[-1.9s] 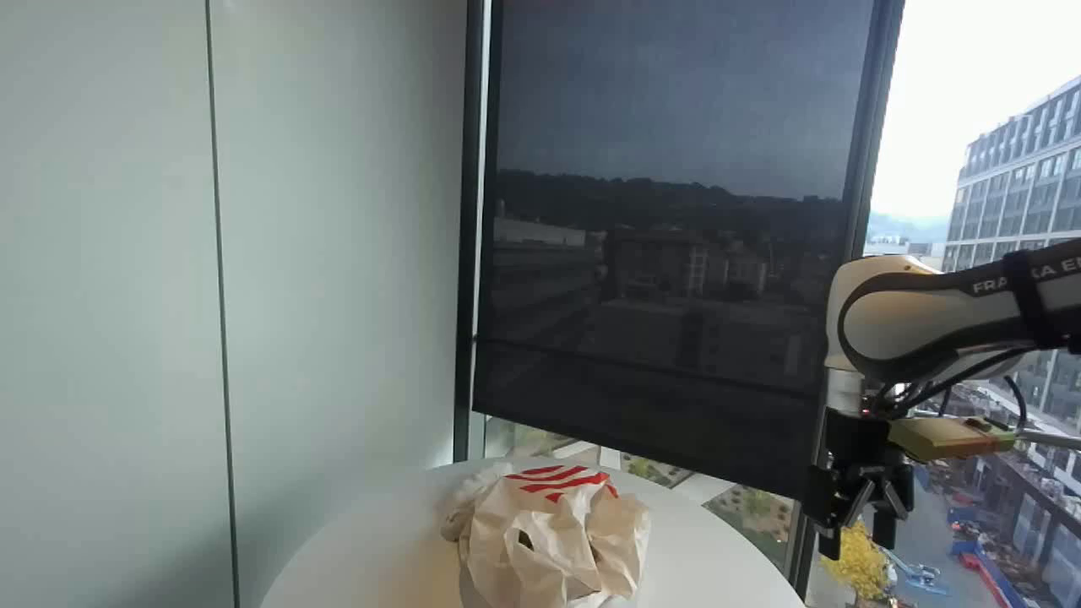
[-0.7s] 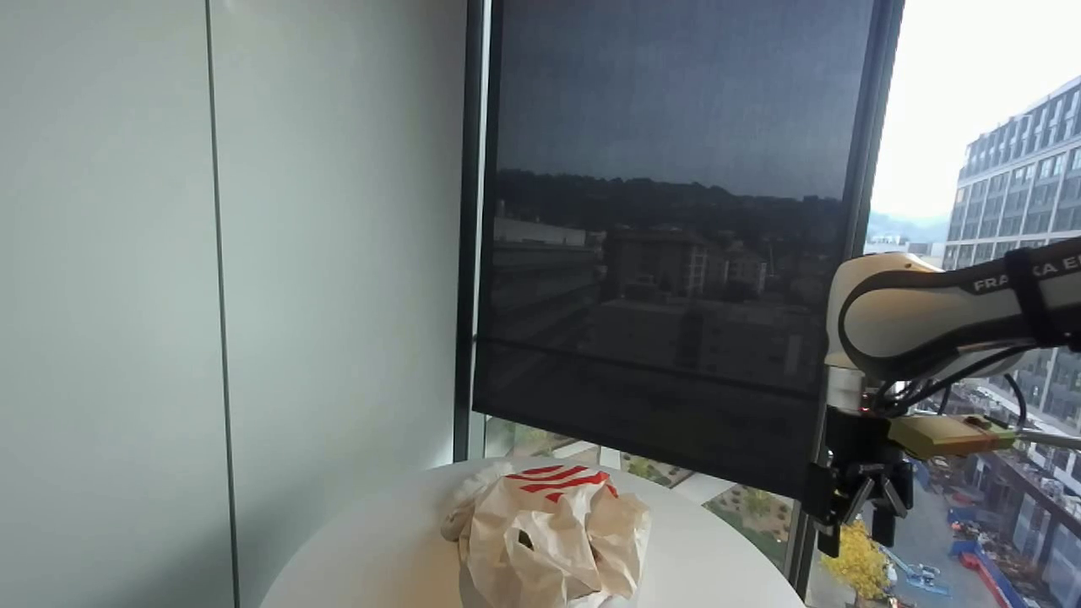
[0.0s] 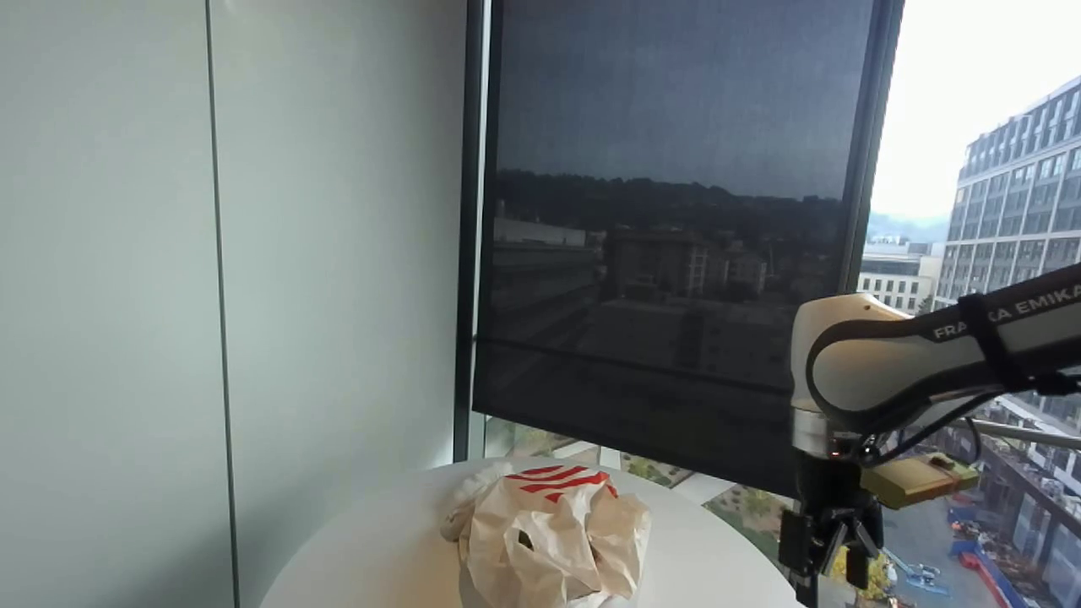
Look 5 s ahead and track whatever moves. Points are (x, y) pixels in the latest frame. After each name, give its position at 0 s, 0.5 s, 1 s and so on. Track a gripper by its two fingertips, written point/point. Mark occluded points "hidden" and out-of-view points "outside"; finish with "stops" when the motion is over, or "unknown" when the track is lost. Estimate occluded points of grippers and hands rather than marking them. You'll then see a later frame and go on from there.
gripper: (857, 583)/(812, 603) (742, 606)/outside (663, 597)/outside outside outside outside outside outside (688, 578)/(683, 586) (683, 521)/(678, 529) (667, 512)/(662, 519)

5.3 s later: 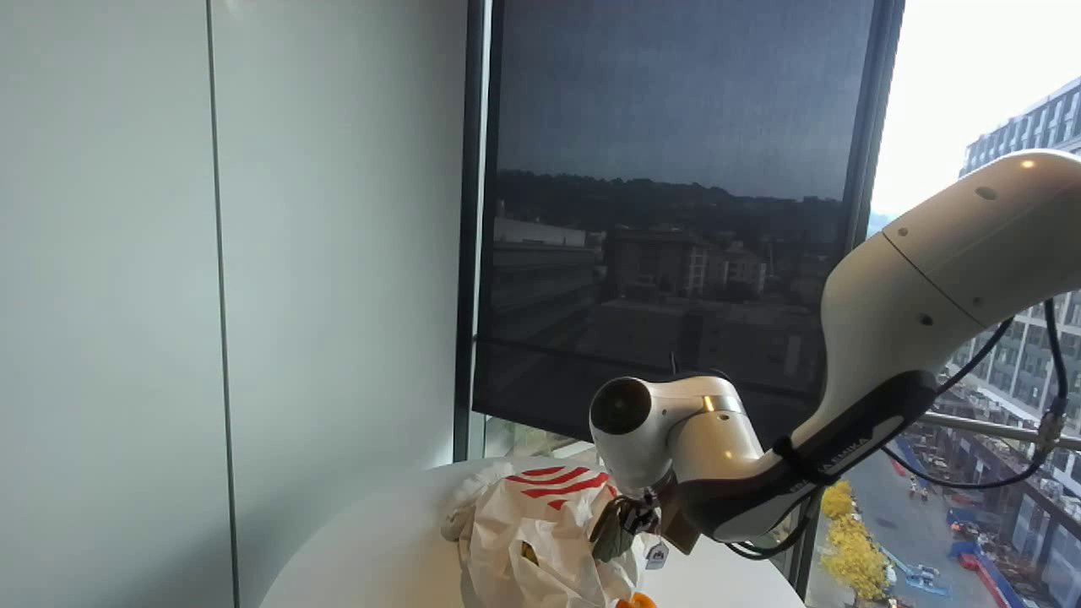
purple plush vegetable with green leaves: (635, 520) (624, 539) (596, 540) (577, 533) (570, 536) (564, 556) hidden hidden hidden hidden hidden
gripper: (656, 508)/(651, 516) (639, 534)/(635, 542) (600, 534)/(596, 542) (575, 529)/(569, 535) (562, 530)/(557, 534) (565, 536)/(541, 551) (592, 497)/(551, 520) (664, 536)/(620, 564) (683, 583)/outside (669, 586)/outside (656, 592)/outside

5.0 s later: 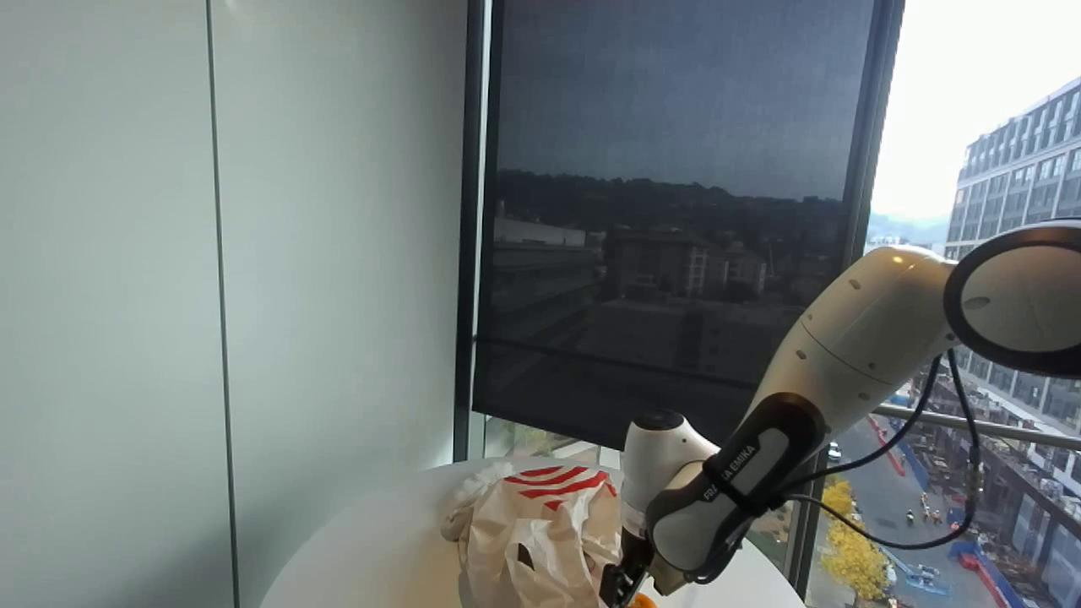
orange toy fruit: (637, 605) (637, 605) (641, 605) (633, 587) (623, 567) (608, 552) (574, 557) (578, 540) (578, 559) stops
gripper: (656, 592)/outside (661, 602)/outside (660, 606)/outside (696, 587)/outside (641, 529)/(617, 560) (622, 537)/(601, 569) (584, 537)/(562, 569) (591, 523)/(567, 553) (600, 520)/(570, 553) (623, 505)/(589, 537) (664, 582)/outside

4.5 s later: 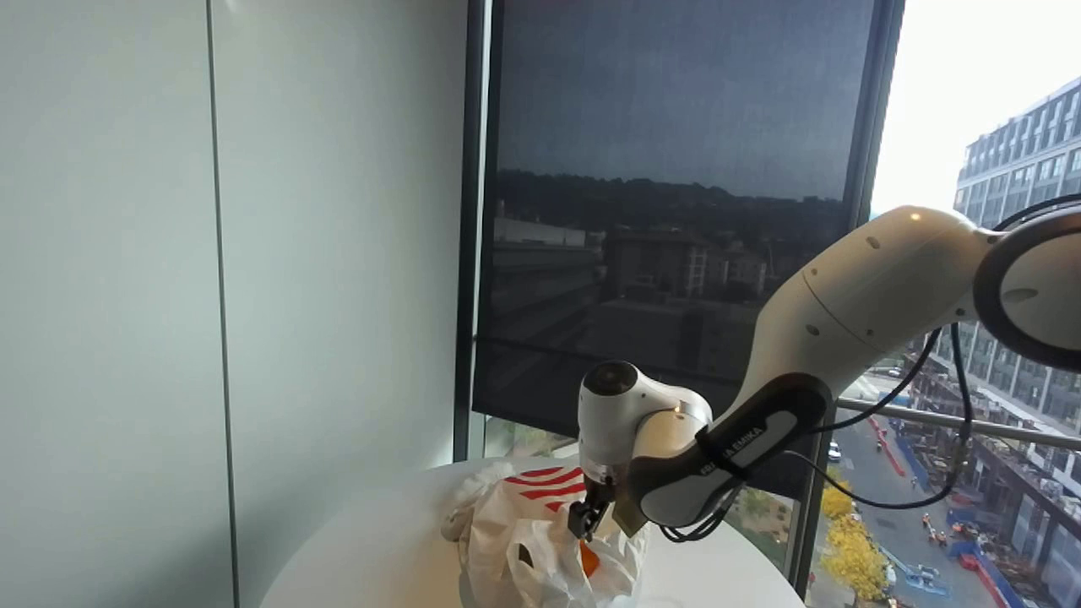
pink plush toy: hidden hidden hidden hidden hidden hidden hidden hidden hidden (599, 588) (637, 512)
gripper: (620, 505)/(586, 536) (663, 574)/outside outside outside outside outside outside outside outside outside (664, 522)/(650, 525)

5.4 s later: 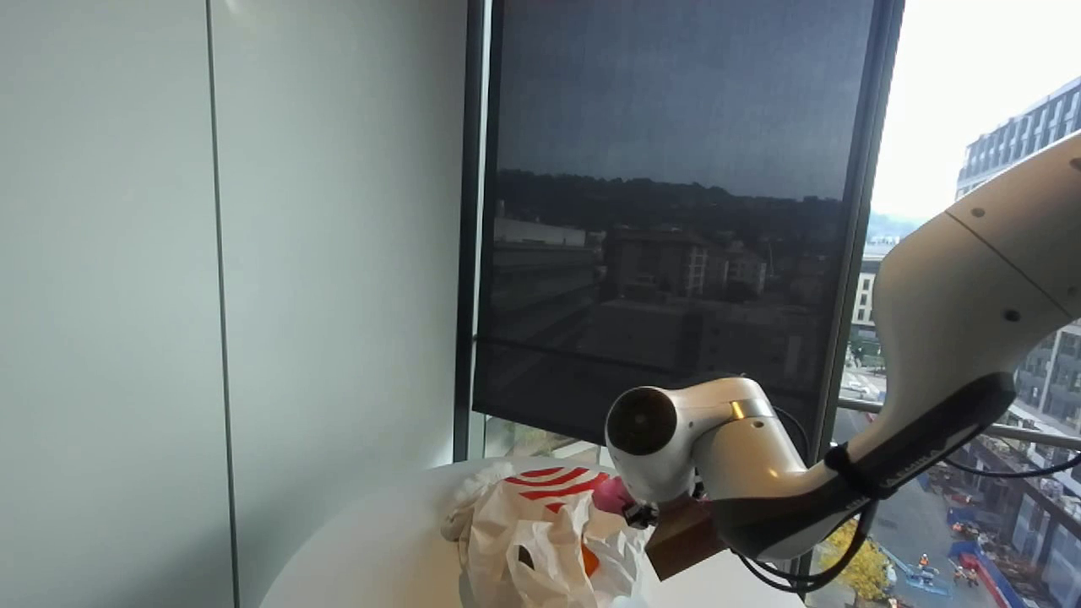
pink plush toy: (637, 502) (645, 492) (660, 473) (657, 477) (632, 484) hidden (554, 520) (549, 533) (549, 554) (551, 573) (557, 572)
gripper: (674, 509)/(663, 515) (676, 504)/(667, 513) (652, 477)/(648, 489) (641, 490)/(640, 502) (617, 501)/(615, 513) (581, 525)/(577, 537) (575, 521)/(568, 532) (560, 524)/(552, 533) (548, 549)/(539, 558) (554, 557)/(536, 574) (564, 529)/(528, 561)

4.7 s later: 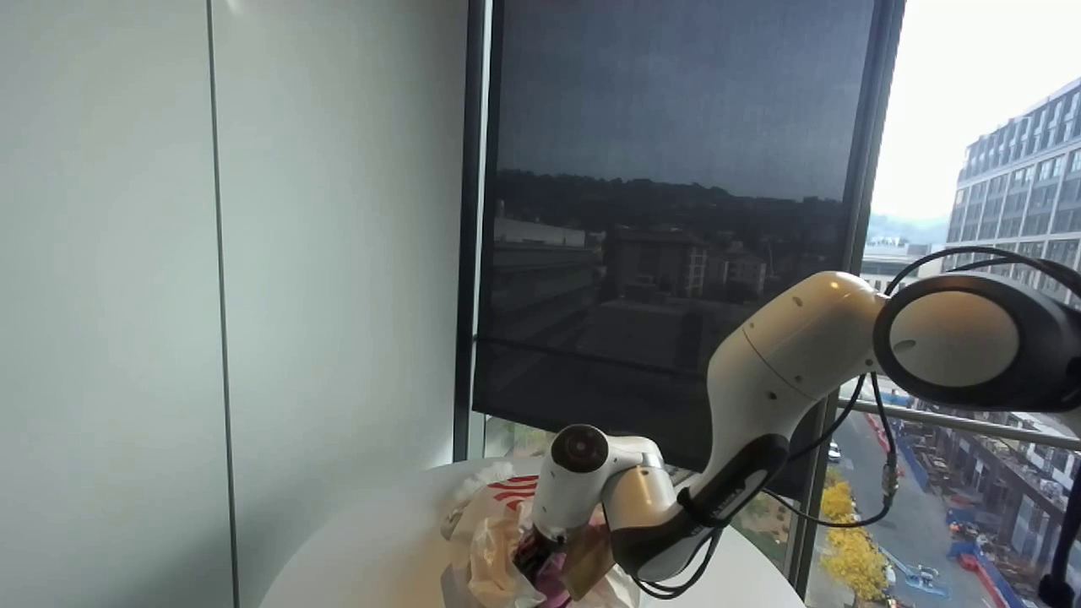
gripper: (557, 549)/(530, 574) (569, 517)/(533, 549) (585, 533)/(542, 560) (636, 563)/(586, 588) outside outside outside outside outside outside (629, 538)/(621, 544)

